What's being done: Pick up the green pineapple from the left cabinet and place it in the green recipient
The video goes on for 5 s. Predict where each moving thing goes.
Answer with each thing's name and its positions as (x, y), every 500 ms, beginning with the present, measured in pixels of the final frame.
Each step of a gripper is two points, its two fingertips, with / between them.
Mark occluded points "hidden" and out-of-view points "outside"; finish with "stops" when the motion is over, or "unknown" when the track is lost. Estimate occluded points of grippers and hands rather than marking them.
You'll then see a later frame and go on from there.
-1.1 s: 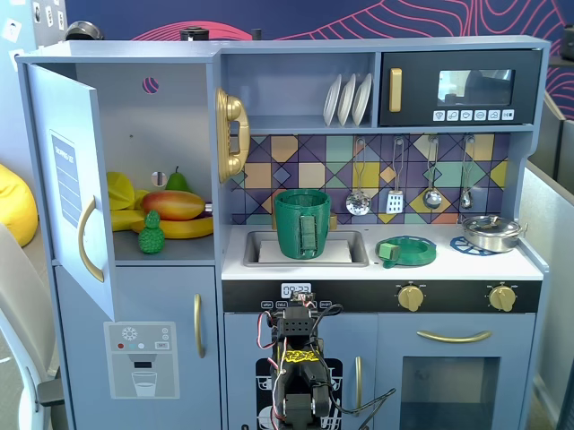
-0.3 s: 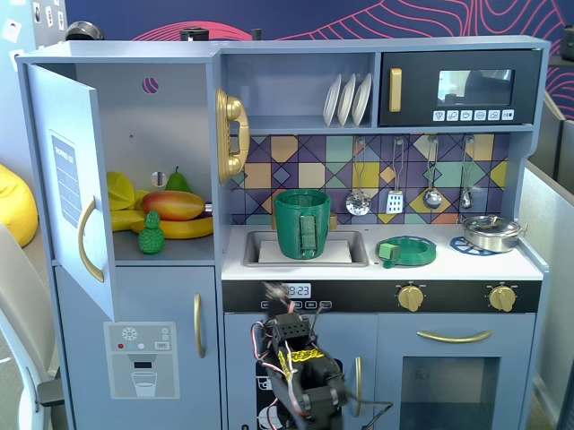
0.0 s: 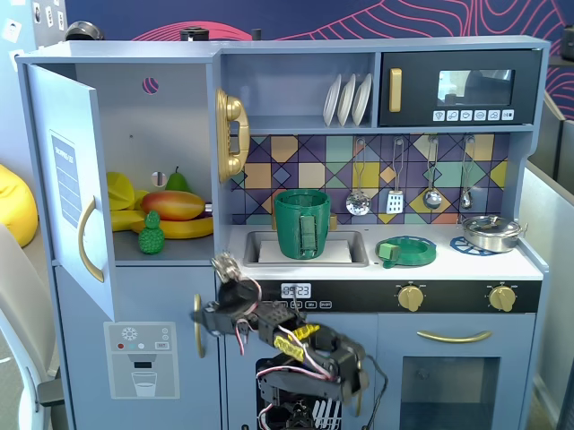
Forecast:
green toy pineapple: (151, 233) (151, 233) (151, 233) (151, 233) (152, 232) (157, 228) (181, 221) (208, 217) hidden hidden hidden
gripper: (195, 293)/(195, 294) (181, 234)/(183, 267) (173, 223)/(174, 261) (164, 220)/(168, 256) (158, 216)/(162, 251) (155, 222)/(158, 229) (171, 219)/(175, 226) (253, 190)/(256, 198) (300, 158)/(301, 166) (313, 161)/(313, 176) (311, 169)/(309, 201)

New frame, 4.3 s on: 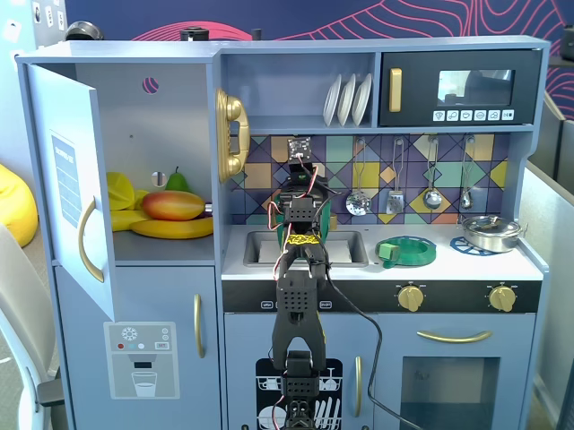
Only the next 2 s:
gripper: (309, 159)/(310, 167) (313, 160)/(311, 191) (307, 215)/(304, 248) (306, 319)/(301, 350) (302, 383)/(298, 400)

